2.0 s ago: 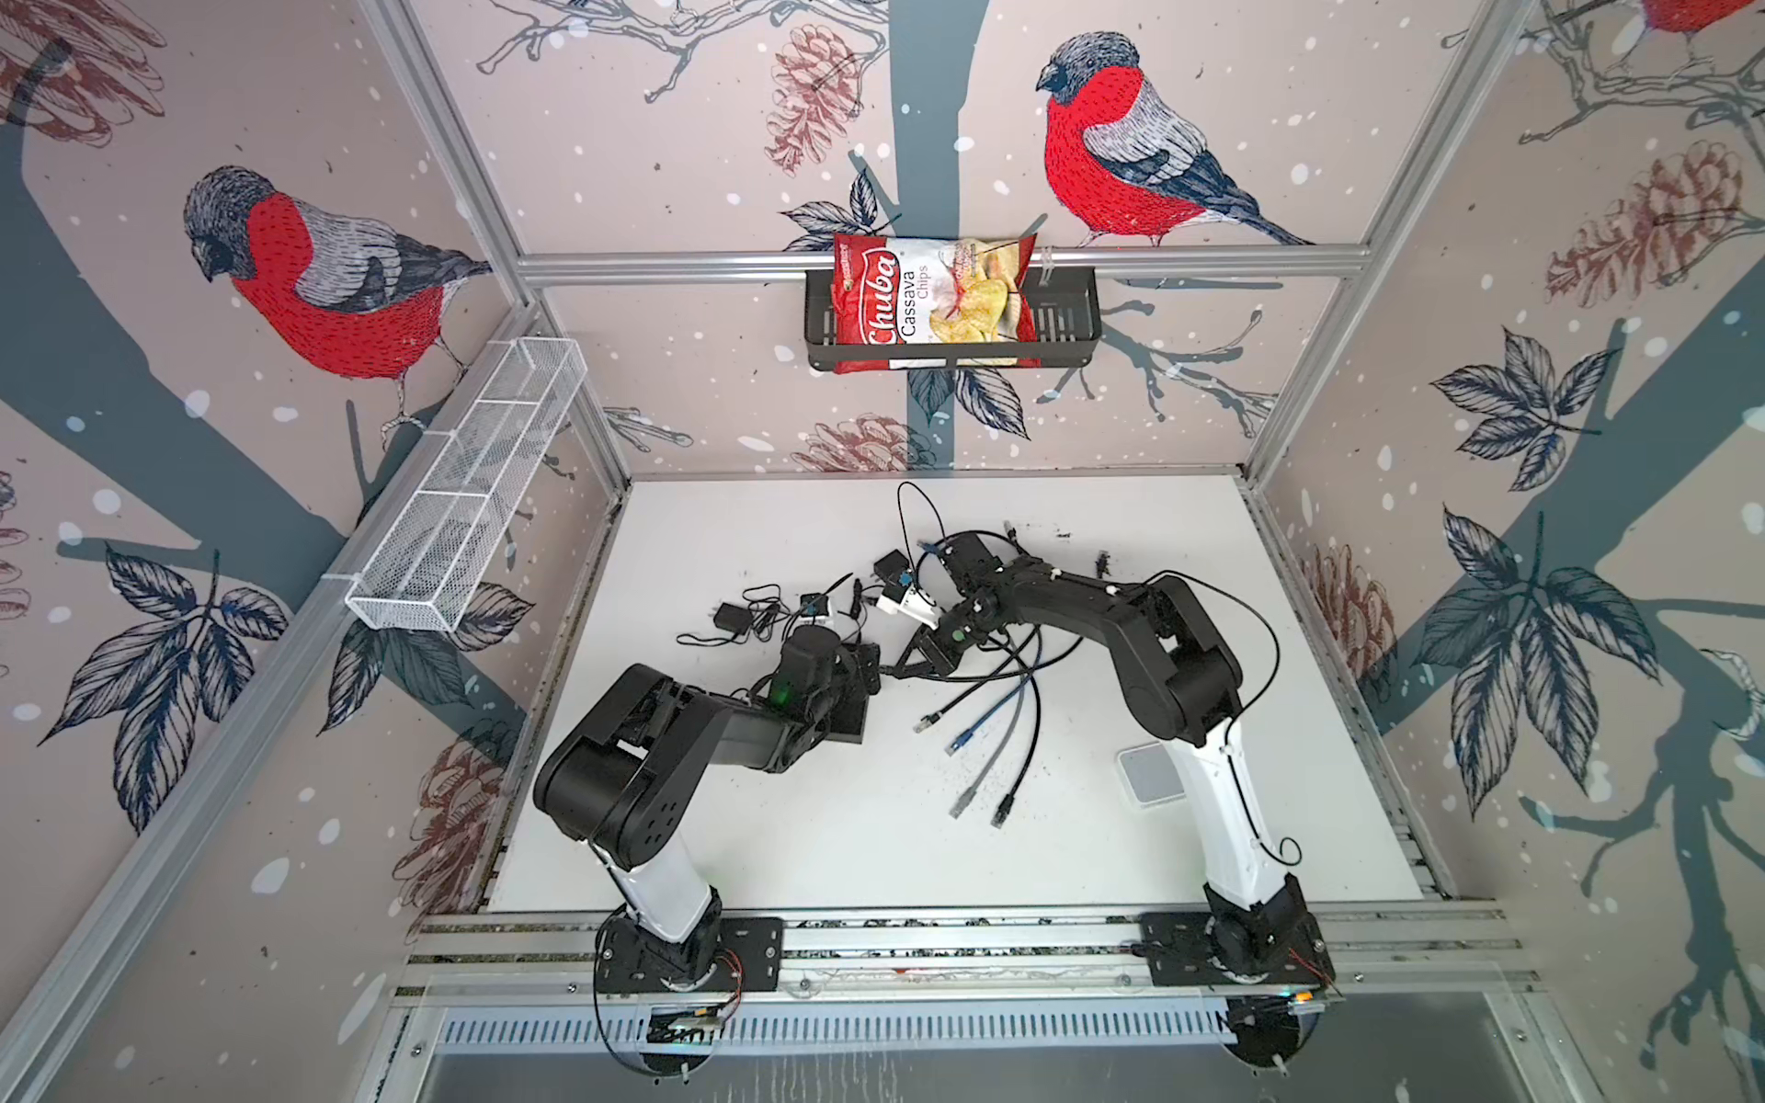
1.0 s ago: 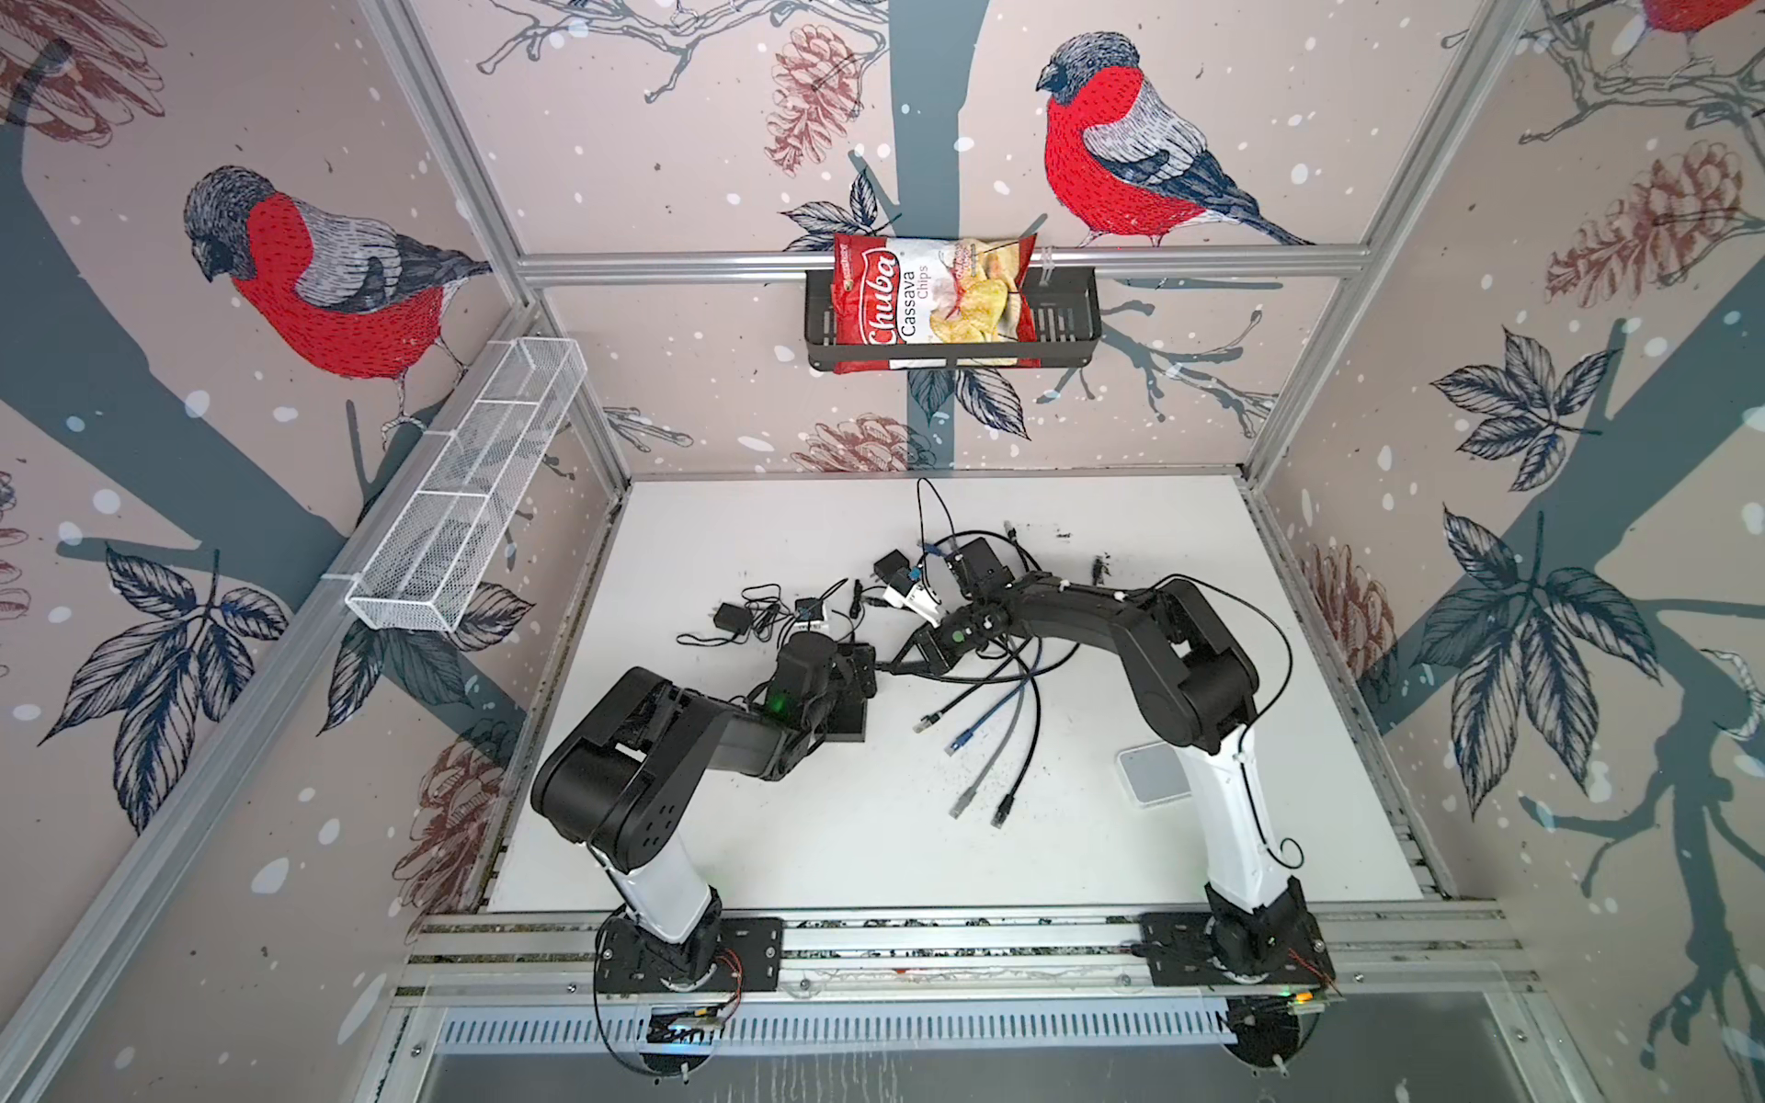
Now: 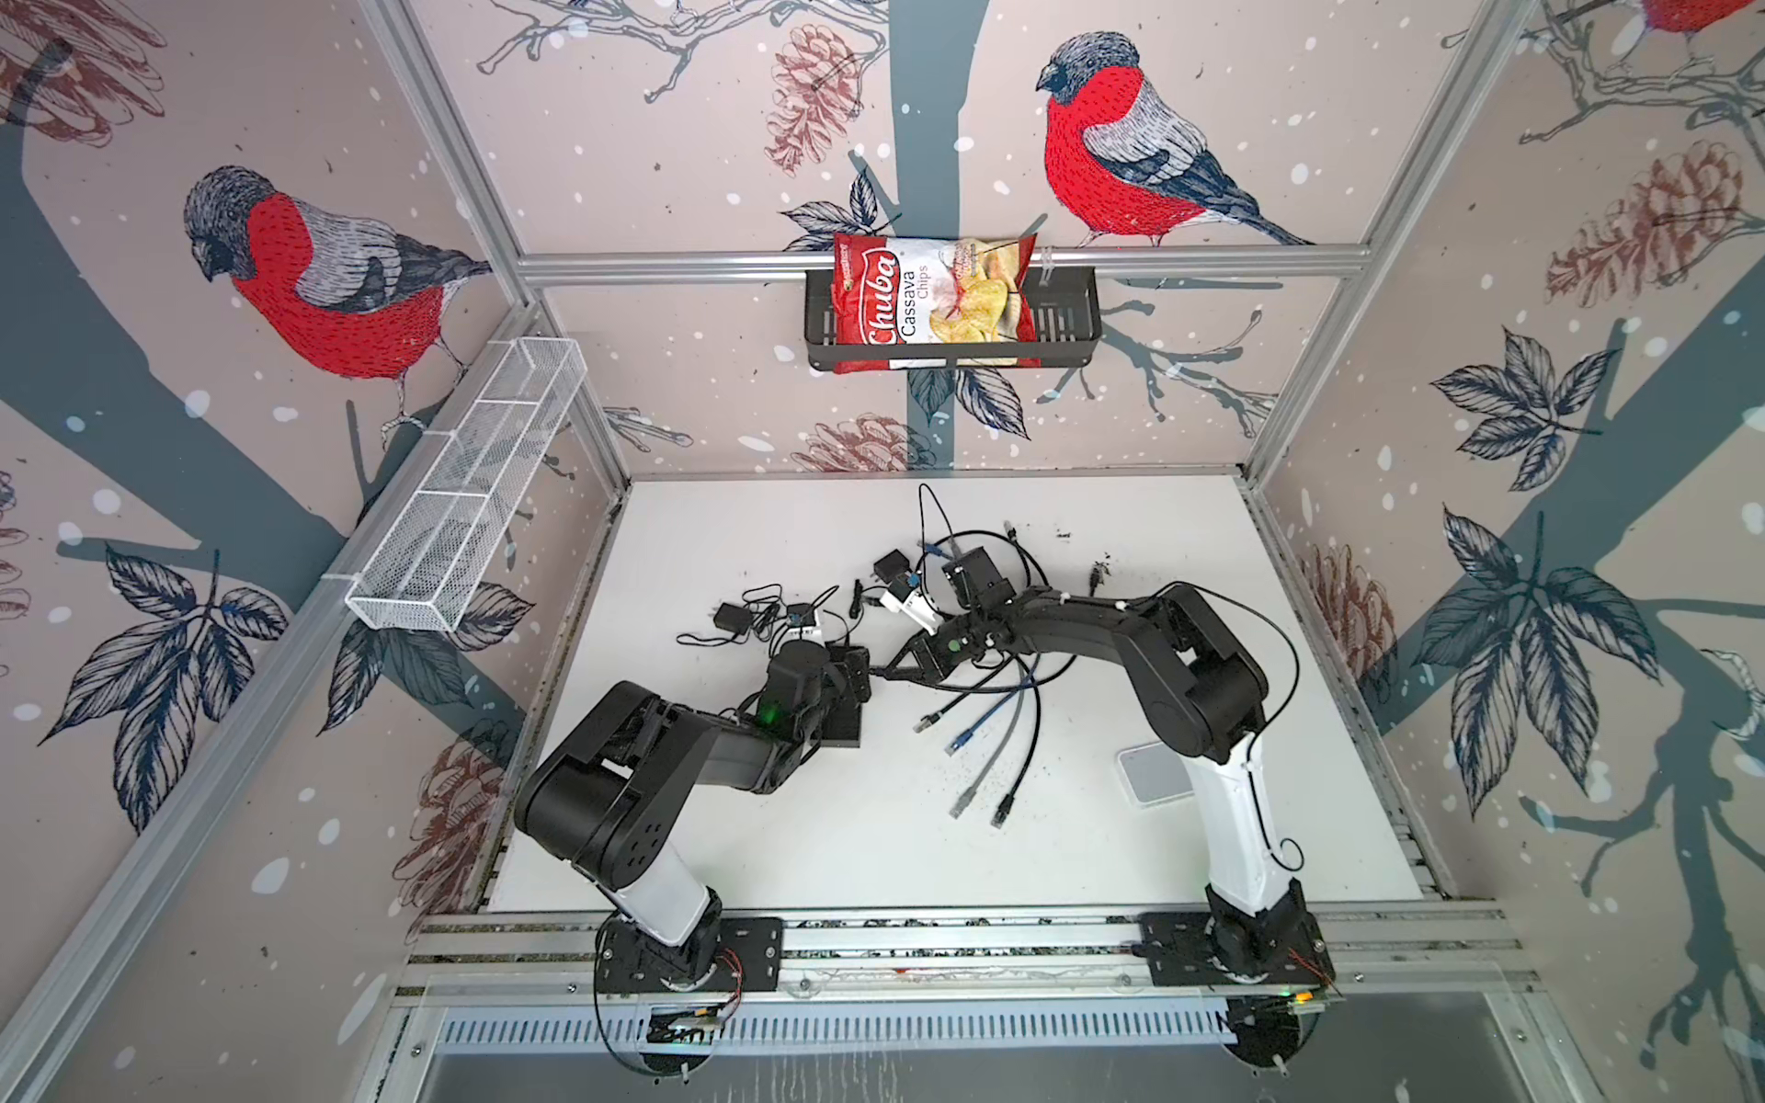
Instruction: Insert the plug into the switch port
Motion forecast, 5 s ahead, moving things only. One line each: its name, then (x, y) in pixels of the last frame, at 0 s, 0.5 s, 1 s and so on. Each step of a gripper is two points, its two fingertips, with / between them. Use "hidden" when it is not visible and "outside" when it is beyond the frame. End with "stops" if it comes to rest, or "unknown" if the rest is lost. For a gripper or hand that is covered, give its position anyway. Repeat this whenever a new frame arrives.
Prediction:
robot's left gripper: (822, 658)/(868, 654) (822, 653)/(869, 650) (807, 650)/(856, 646) (782, 658)/(833, 651) (766, 664)/(819, 655) (770, 664)/(821, 655) (787, 652)/(837, 645) (808, 650)/(855, 640) (822, 659)/(867, 647) stops
robot's right gripper: (884, 675)/(886, 673) (891, 676)/(899, 668) (908, 684)/(919, 660) (895, 685)/(898, 656) (889, 682)/(889, 659) (890, 670)/(890, 662) (902, 670)/(903, 663) (889, 679)/(891, 672) (887, 675)/(890, 669) (881, 688)/(884, 682) (876, 689)/(879, 683)

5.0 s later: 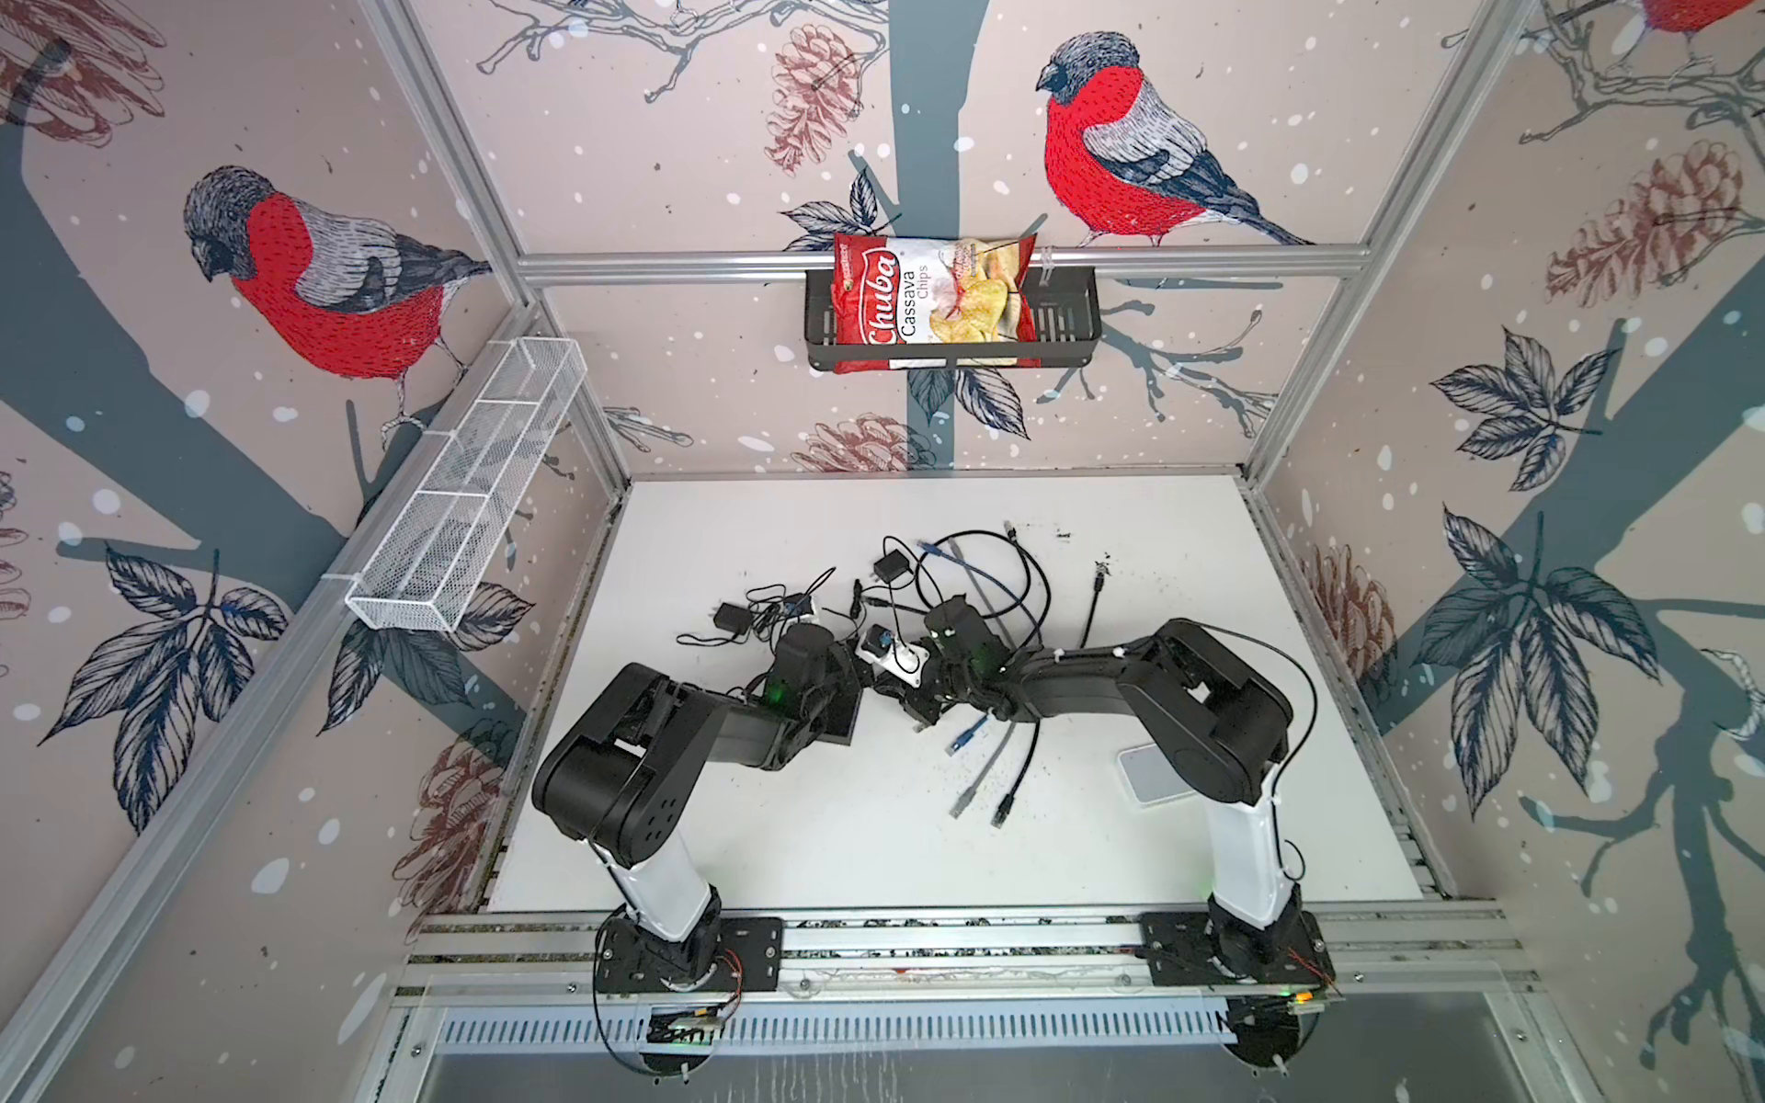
robot's left gripper: (825, 656)/(869, 645) (826, 653)/(868, 644) (824, 653)/(865, 646) (825, 653)/(866, 649) (819, 653)/(868, 645) (812, 650)/(867, 639) (804, 641)/(861, 634) (816, 650)/(876, 652) (865, 677)/(920, 698) (826, 679)/(885, 695) (803, 674)/(863, 683)
robot's right gripper: (876, 689)/(879, 683) (871, 687)/(873, 681) (862, 686)/(864, 679) (860, 686)/(862, 679) (867, 678)/(871, 666) (880, 661)/(890, 639) (885, 649)/(919, 598) (972, 567)/(1032, 558) (1027, 594)/(1085, 603) (1039, 614)/(1061, 619) (1034, 617)/(1055, 623)

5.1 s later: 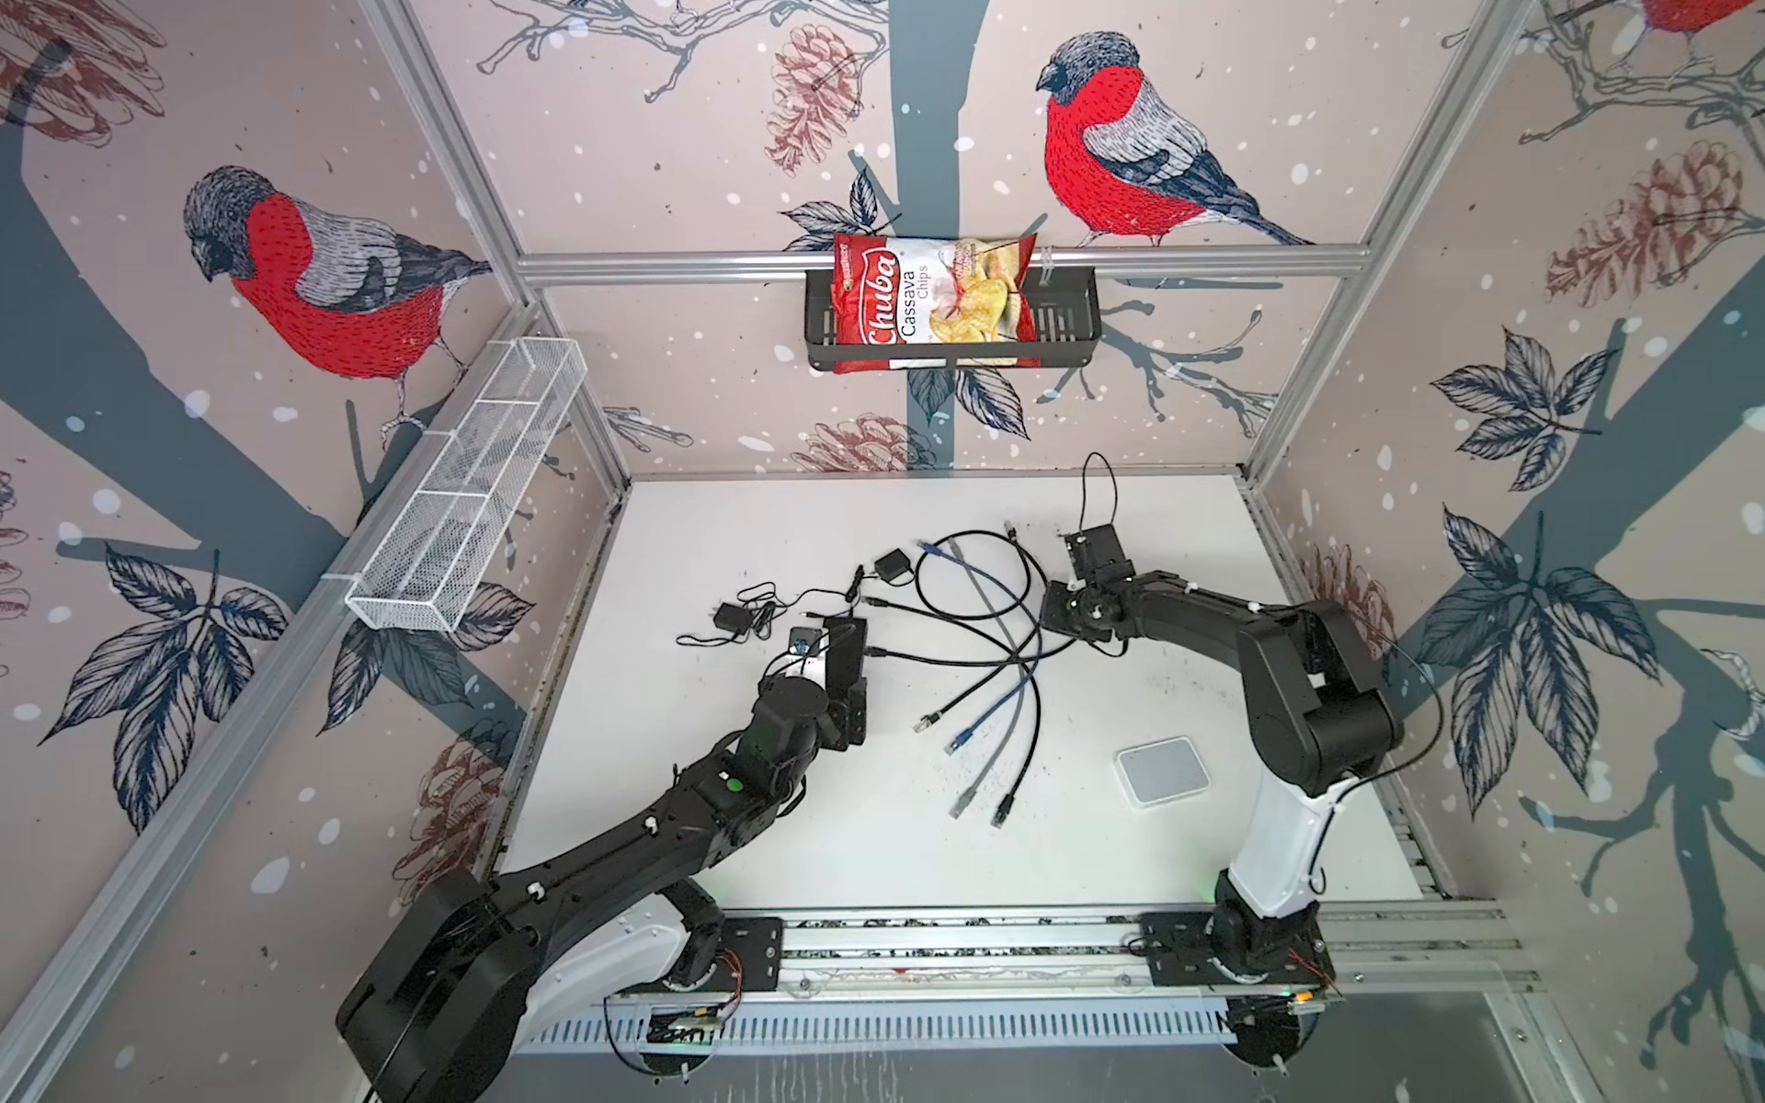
looped black ethernet cable: (985, 607) (982, 604) (995, 577) (1020, 547) (1048, 542) (1070, 542) (1068, 562) (1066, 582) stops
blue ethernet cable: (990, 648) (990, 648) (995, 643) (1006, 636) (1017, 635) stops
robot's left gripper: (802, 672)/(862, 681) (804, 679)/(863, 688) (802, 679)/(861, 688) (800, 681)/(858, 689) (797, 683)/(856, 691) (792, 682)/(851, 689) (805, 682)/(864, 696) (905, 670)/(946, 711) (941, 686)/(972, 732) (969, 680)/(987, 711) (963, 699)/(970, 710)
robot's right gripper: (1041, 613)/(1062, 620) (1035, 599)/(1043, 602) (1049, 567)/(1052, 569) (1080, 538)/(1082, 541) (1118, 535)/(1120, 538) (1137, 566)/(1139, 569) (1137, 623)/(1139, 626) (1131, 607)/(1133, 610) (1129, 598)/(1130, 601) stops

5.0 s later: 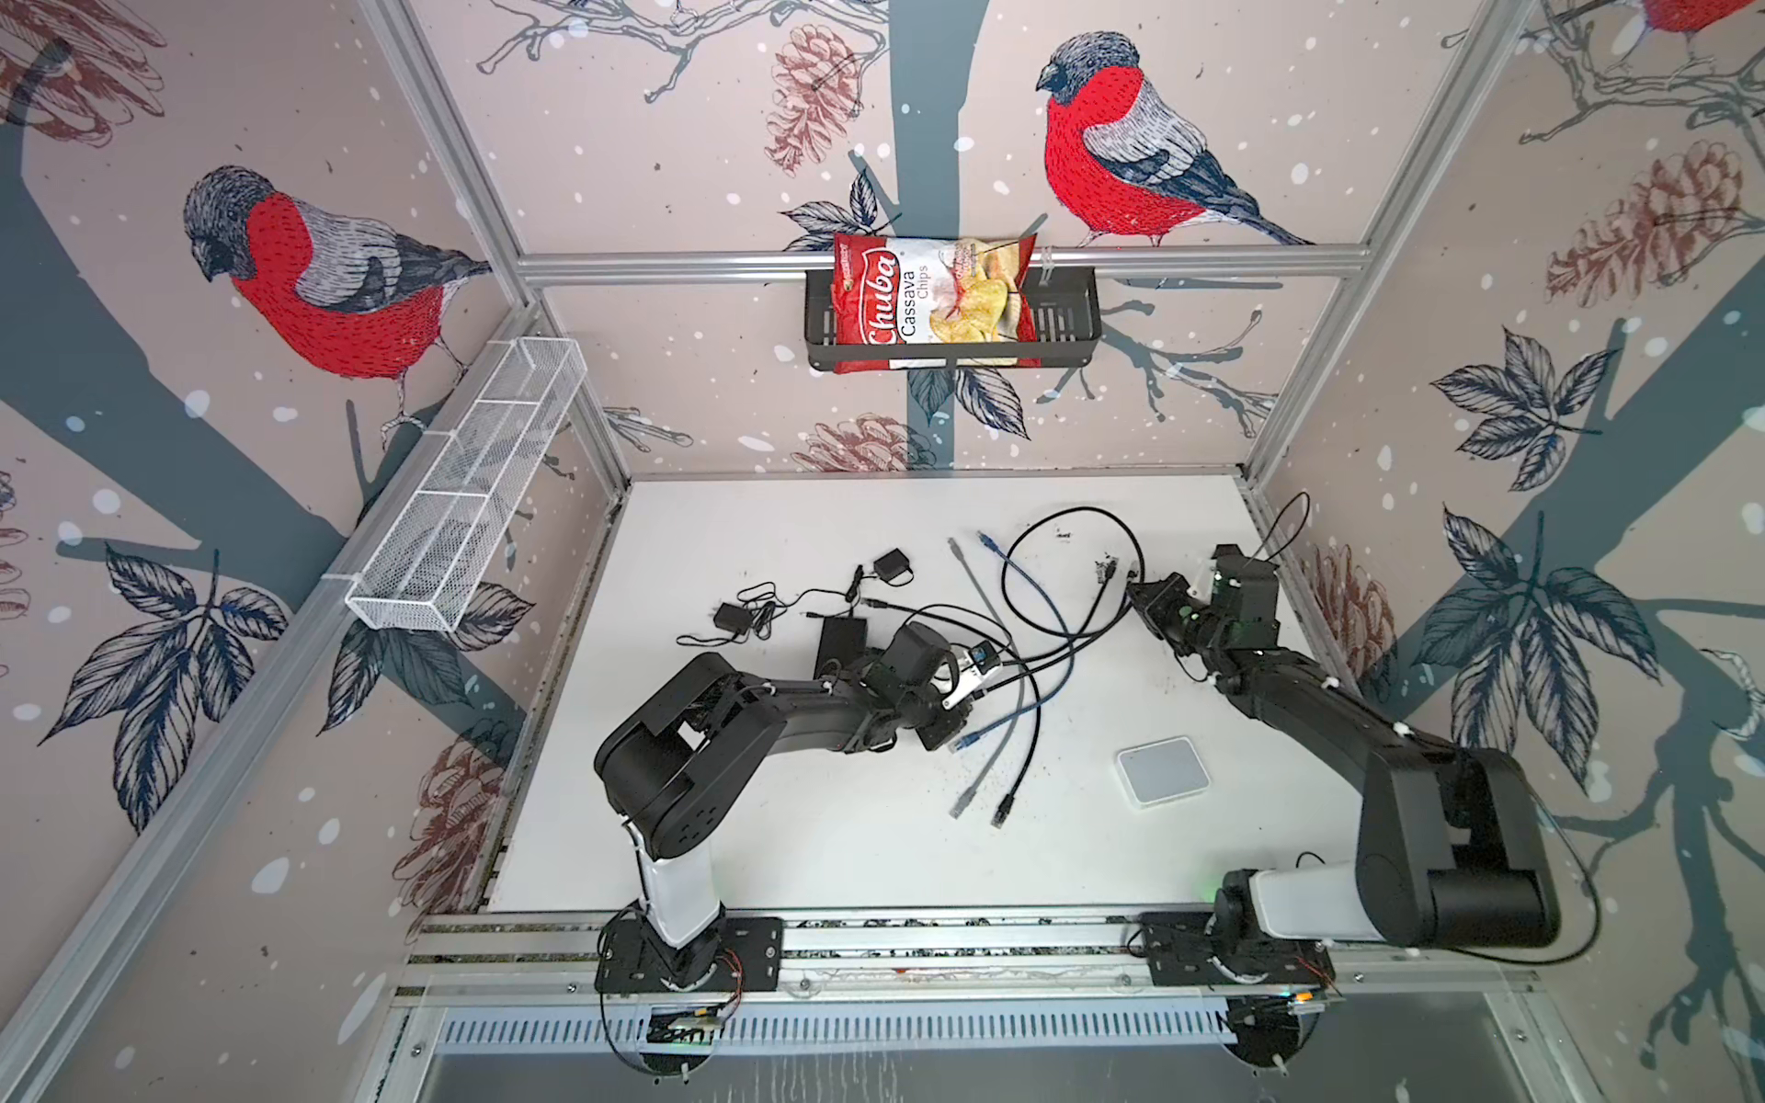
looped black ethernet cable: (1064, 587) (1053, 599) (1042, 610) (1040, 618) (1040, 627) (1042, 634) (1048, 641) (1047, 649) stops
robot's left gripper: (963, 699)/(970, 710) (952, 689)/(955, 693) (934, 692)/(936, 697) (937, 682)/(940, 687) (934, 679)/(937, 684) (929, 680)/(931, 685) (924, 679)/(926, 684) (876, 623)/(923, 674) (805, 610)/(866, 626) (794, 630)/(852, 634) (790, 638)/(849, 639)
robot's right gripper: (1130, 588)/(1133, 591) (1130, 591)/(1139, 600) (1059, 582)/(1073, 581) (972, 612)/(980, 601) (946, 670)/(951, 658) (943, 688)/(946, 678) (938, 690)/(939, 686) (941, 690)/(943, 684) (915, 685)/(918, 679) (903, 706)/(905, 700) (898, 714)/(904, 697)

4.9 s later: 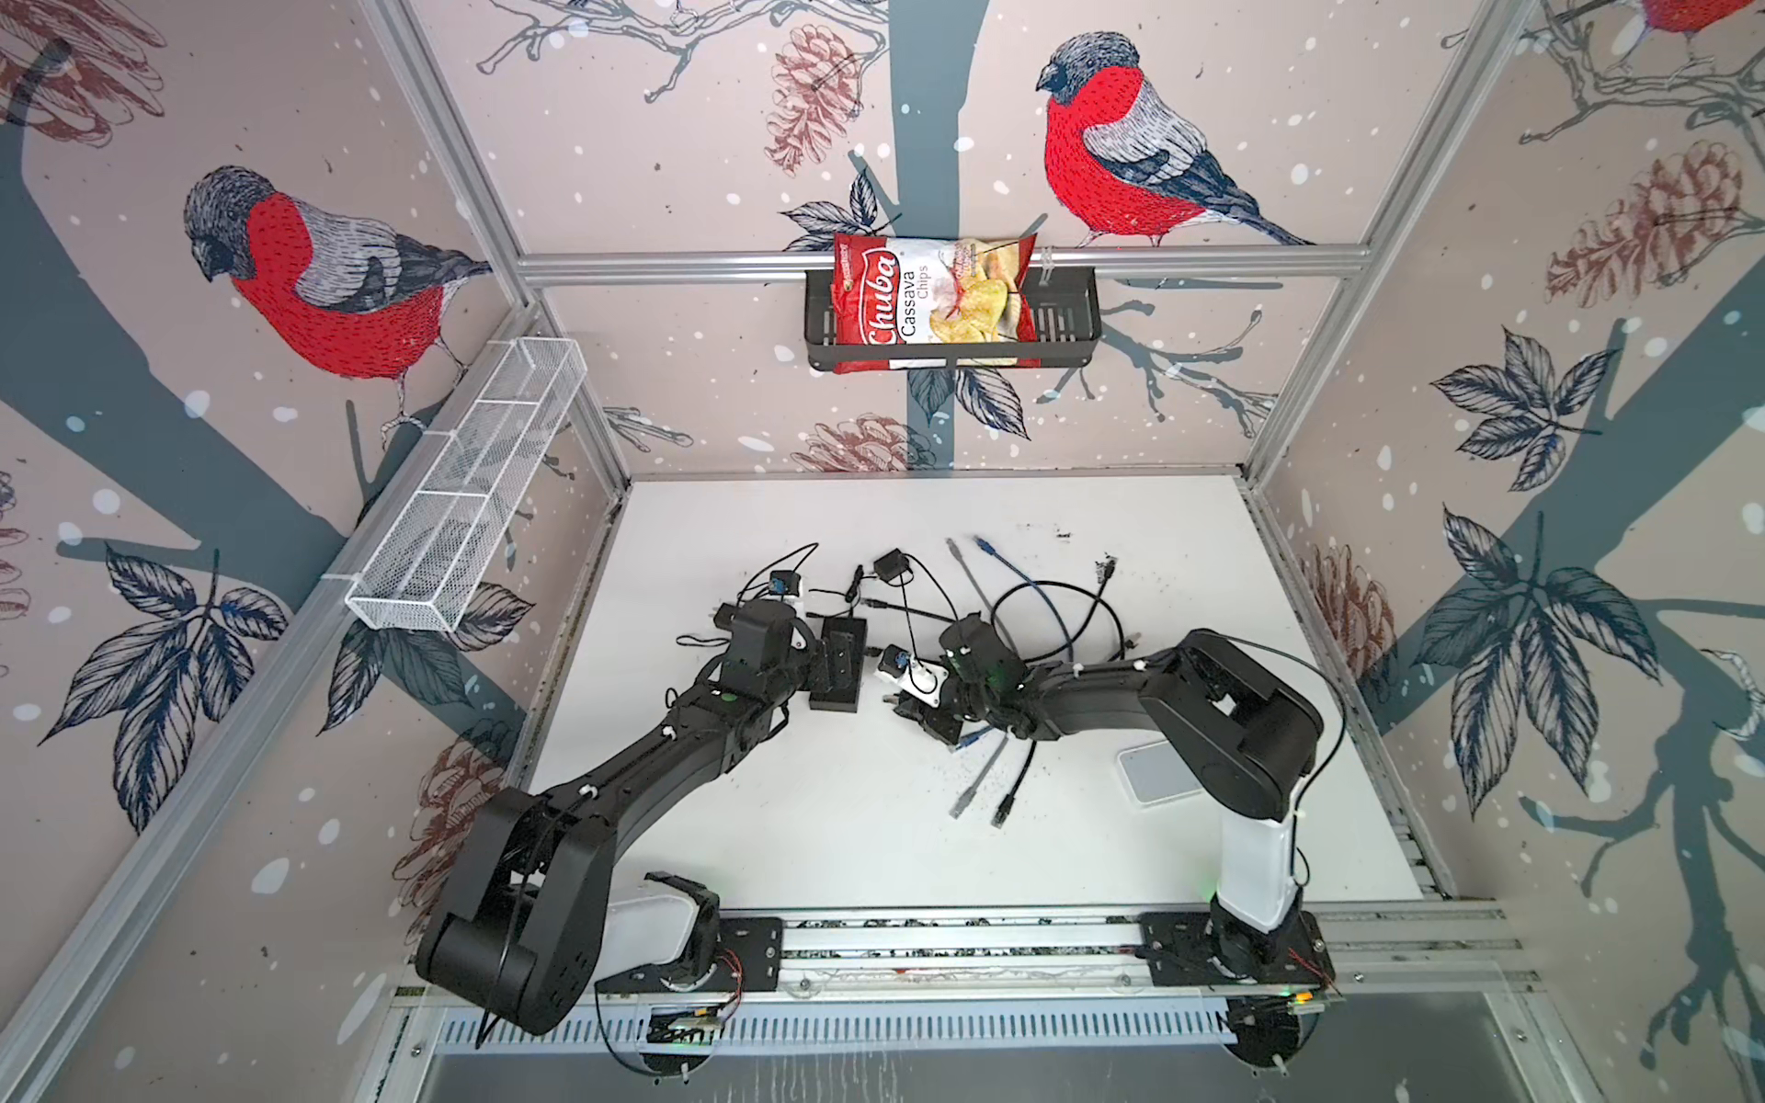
robot's right gripper: (899, 714)/(904, 697) (903, 714)/(908, 698) (910, 704)/(916, 685) (910, 709)/(916, 696) (906, 715)/(908, 711) (928, 703)/(930, 697) (923, 689)/(925, 684) (899, 685)/(901, 680) (889, 675)/(891, 670) stops

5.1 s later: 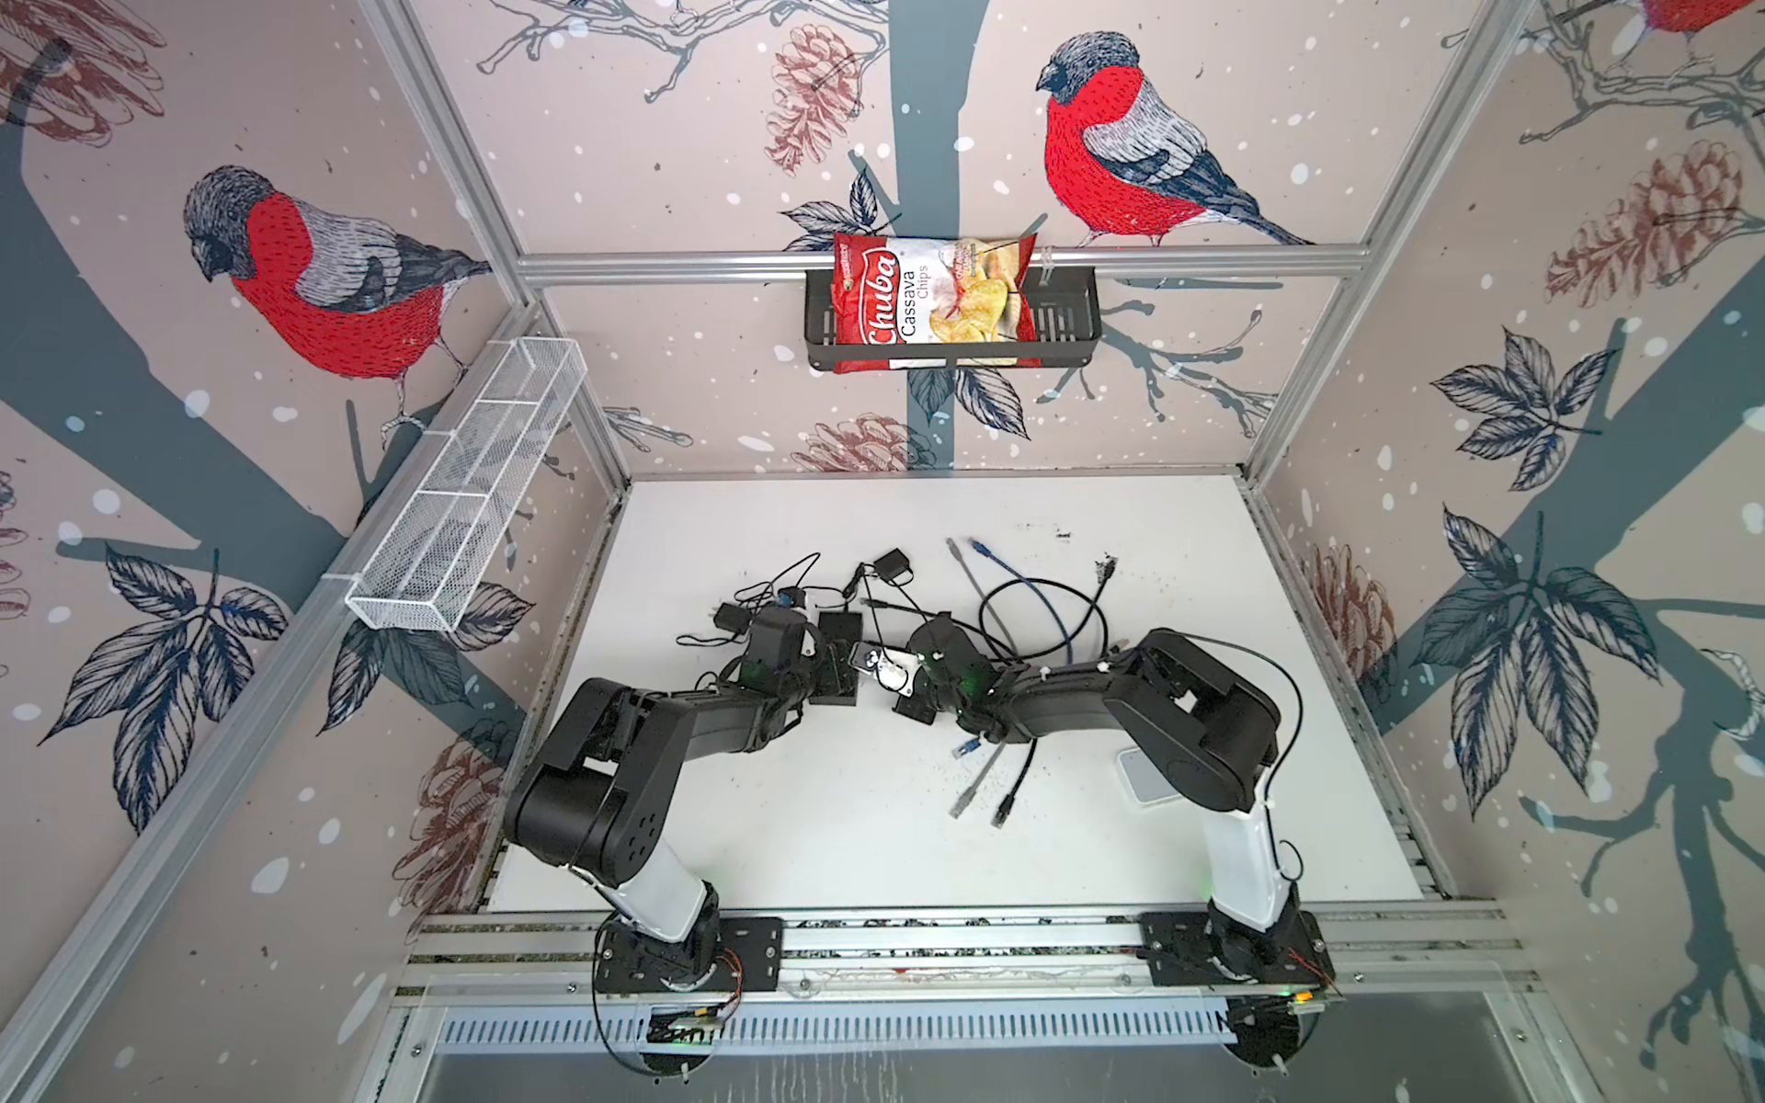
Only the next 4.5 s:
robot's left gripper: (817, 659)/(857, 653) (821, 660)/(860, 657) (825, 665)/(861, 665) (823, 666)/(859, 666) (821, 665)/(857, 665) (816, 655)/(855, 655) (808, 658)/(862, 655) (799, 647)/(854, 642) (785, 613)/(843, 610) (773, 641)/(832, 637)
robot's right gripper: (883, 675)/(884, 669) (883, 682)/(885, 677) (877, 692)/(879, 686) (870, 691)/(872, 686) (866, 690)/(869, 685) (869, 679)/(871, 674) (871, 677)/(873, 670) (874, 666)/(880, 646) (976, 566)/(995, 558) (1020, 587)/(1036, 586)

